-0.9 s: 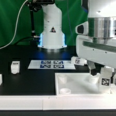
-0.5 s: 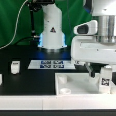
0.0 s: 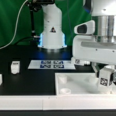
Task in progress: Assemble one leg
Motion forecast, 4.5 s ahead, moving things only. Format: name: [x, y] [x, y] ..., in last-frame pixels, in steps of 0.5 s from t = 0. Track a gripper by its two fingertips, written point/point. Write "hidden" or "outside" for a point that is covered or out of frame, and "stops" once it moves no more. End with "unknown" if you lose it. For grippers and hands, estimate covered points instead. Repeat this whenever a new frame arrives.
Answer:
white table leg with tags: [105, 81] [105, 81] [106, 81] [106, 81] [106, 81] [105, 81] [105, 81] [104, 81] [102, 81] [102, 81]
white square tabletop: [85, 85] [85, 85] [85, 85] [85, 85] [85, 85] [85, 85] [85, 84] [84, 84] [83, 84] [83, 84]
gripper: [100, 78]/[111, 80] [101, 77]/[107, 80] [104, 77]/[105, 81] [103, 74]/outside [97, 76]/outside [102, 77]/[112, 79] [106, 77]/[111, 80] [108, 78]/[107, 81] [108, 77]/[106, 83] [106, 60]/[105, 65]

